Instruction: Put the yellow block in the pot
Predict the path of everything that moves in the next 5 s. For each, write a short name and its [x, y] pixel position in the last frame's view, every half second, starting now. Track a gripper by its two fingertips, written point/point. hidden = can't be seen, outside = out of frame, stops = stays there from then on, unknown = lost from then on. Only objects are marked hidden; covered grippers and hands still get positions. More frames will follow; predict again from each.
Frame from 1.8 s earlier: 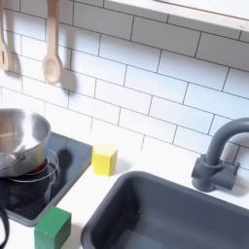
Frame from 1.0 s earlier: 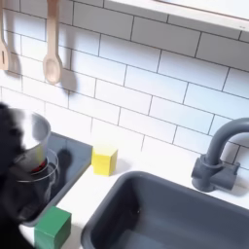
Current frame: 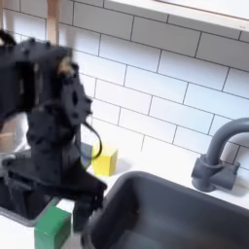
gripper: [38, 214]/[80, 224] [40, 179]/[80, 185] [58, 167]/[93, 172] [82, 162]/[114, 167] [85, 162]/[117, 167] [98, 158]/[129, 162] [99, 152]/[130, 156] [87, 143]/[118, 146] [80, 142]/[110, 145] [82, 144]/[112, 147] [89, 148]/[119, 151]

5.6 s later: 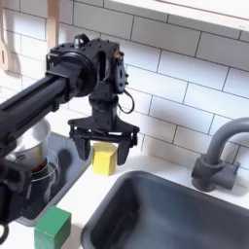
yellow block: [104, 159] [104, 159] [104, 159] [104, 159] [103, 159] [99, 155] [85, 133] [56, 119] [18, 111] [7, 108] [4, 108]
gripper: [89, 151]/[118, 154] [88, 158]/[117, 161] [87, 163]/[116, 166] [89, 162]/[116, 164] [90, 163]/[112, 165] [90, 158]/[112, 160] [80, 135]/[104, 137] [43, 125]/[68, 124] [11, 118]/[37, 116] outside/[21, 109] outside/[21, 114]

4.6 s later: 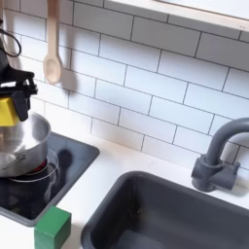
yellow block: [4, 108] [4, 110] [8, 118] [13, 127] [17, 135] [17, 140] [18, 140] stops
gripper: outside/[20, 111] outside/[22, 115] [10, 123]/[33, 122] [10, 132]/[32, 132] [7, 142]/[30, 142] [5, 145]/[30, 145] [4, 143]/[34, 143] [8, 122]/[39, 122] [2, 108]/[33, 108] outside/[7, 96] outside

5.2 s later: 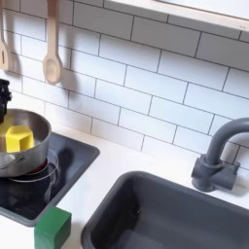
yellow block: [19, 140] [19, 140] [19, 140] [19, 140] [22, 141] [28, 142] [34, 143] [42, 145] [48, 146] stops
steel pot: [11, 142] [11, 142] [11, 142] [11, 142] [13, 143] [19, 144] [24, 145] [32, 146] [38, 147] stops
gripper: outside outside outside outside outside outside outside [1, 144]/[1, 144] [2, 144]/[3, 144] outside/[9, 145] outside/[20, 130]

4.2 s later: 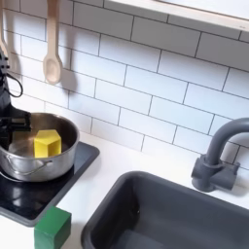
gripper: outside/[4, 145] outside/[14, 145] outside/[19, 118] outside/[9, 105] outside outside outside outside outside outside outside

